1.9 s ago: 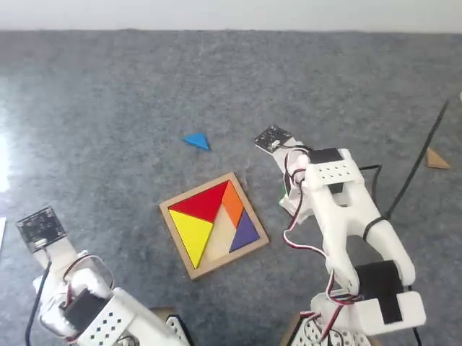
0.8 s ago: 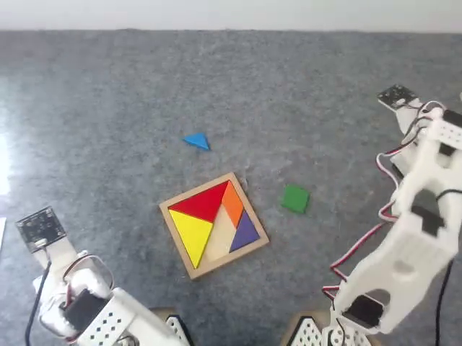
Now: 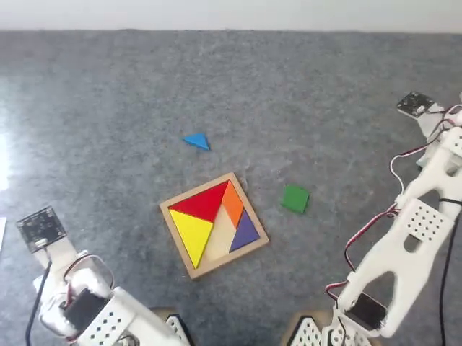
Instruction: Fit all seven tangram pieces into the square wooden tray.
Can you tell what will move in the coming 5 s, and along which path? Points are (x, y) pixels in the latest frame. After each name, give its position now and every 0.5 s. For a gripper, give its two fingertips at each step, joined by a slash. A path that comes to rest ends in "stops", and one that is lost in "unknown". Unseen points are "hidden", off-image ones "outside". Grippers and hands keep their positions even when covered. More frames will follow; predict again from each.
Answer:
right gripper: (429, 167)/(443, 154) (429, 167)/(443, 154) (430, 167)/(439, 156) (425, 166)/(434, 155) (380, 173)/(388, 162) (297, 202)/(303, 190) (254, 229)/(255, 217) (211, 257)/(208, 244) (207, 247)/(205, 235) (208, 250)/(206, 238) (205, 251)/(203, 238)

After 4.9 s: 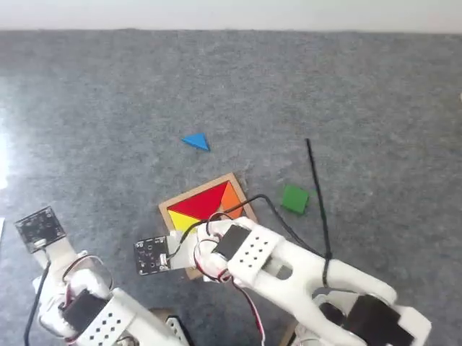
right gripper: (205, 251)/(204, 238) (205, 249)/(203, 236) (207, 249)/(204, 230) (208, 249)/(204, 229) (208, 249)/(203, 228) (210, 249)/(206, 236) (210, 251)/(205, 236) (213, 252)/(207, 236) (212, 249)/(206, 234) (209, 246)/(204, 230) (205, 246)/(200, 232)

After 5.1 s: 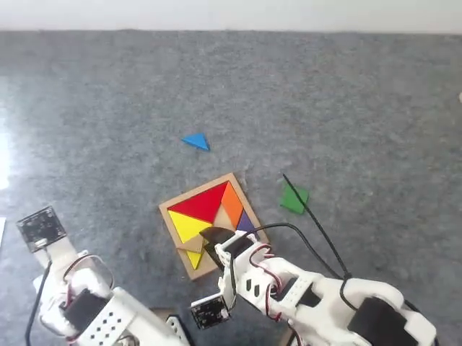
small tan triangle: (193, 244) (193, 244) (193, 244) hidden hidden hidden (204, 238) (203, 240) (202, 239) stops
right gripper: (204, 247)/(199, 233) (206, 233)/(206, 221) (197, 242)/(195, 230) (195, 247)/(194, 233) (200, 247)/(199, 232) (200, 242)/(198, 226) (209, 245)/(205, 234) (208, 246)/(202, 231) stops

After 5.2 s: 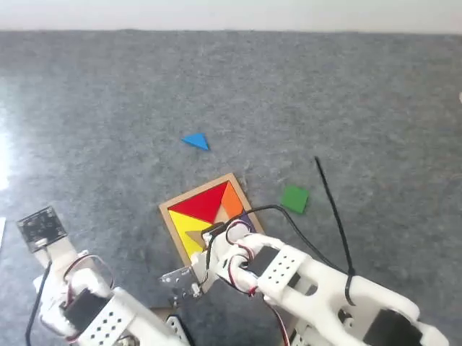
small tan triangle: (200, 237) (210, 231) hidden hidden hidden hidden hidden hidden hidden hidden (227, 230)
right gripper: (208, 244)/(201, 231) (217, 241)/(211, 229) (219, 243)/(213, 230) (221, 245)/(216, 231) (222, 245)/(218, 232) (223, 245)/(219, 233) (224, 238)/(222, 225) (222, 237)/(221, 224) (221, 232)/(221, 219) (223, 230)/(225, 217) (224, 230)/(228, 217)

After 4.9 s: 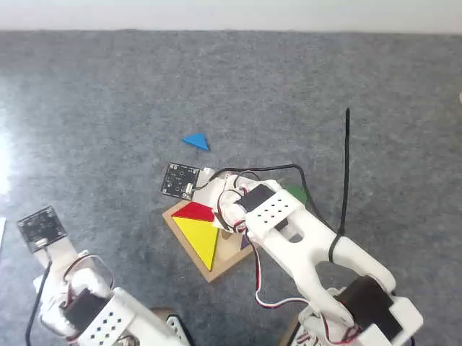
small tan triangle: (227, 230) (226, 236) (225, 247) hidden hidden hidden hidden hidden hidden (222, 257) (221, 257)
right gripper: (224, 229)/(228, 217) (225, 235)/(227, 222) (226, 244)/(225, 231) (222, 252)/(221, 238) (221, 254)/(221, 241) (228, 250)/(227, 238) (228, 253)/(225, 242) (228, 252)/(225, 241) (228, 249)/(227, 238) stops

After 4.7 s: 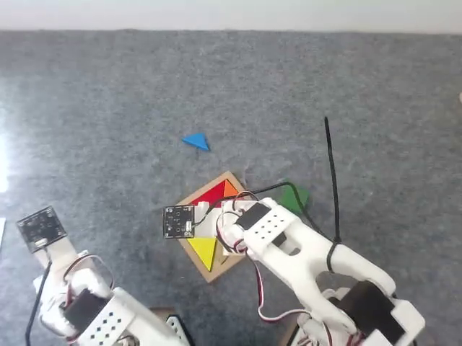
green square: (295, 199) (295, 199) hidden (297, 203) hidden hidden hidden (245, 219) hidden hidden hidden
right gripper: (228, 247)/(228, 236) (227, 246)/(227, 235) (252, 213)/(259, 201) (278, 202)/(290, 183) (287, 210)/(300, 187) (290, 209)/(300, 188) (263, 215)/(274, 196) (239, 228)/(249, 209) (230, 233)/(238, 213) (228, 244)/(234, 222) (229, 247)/(233, 225)

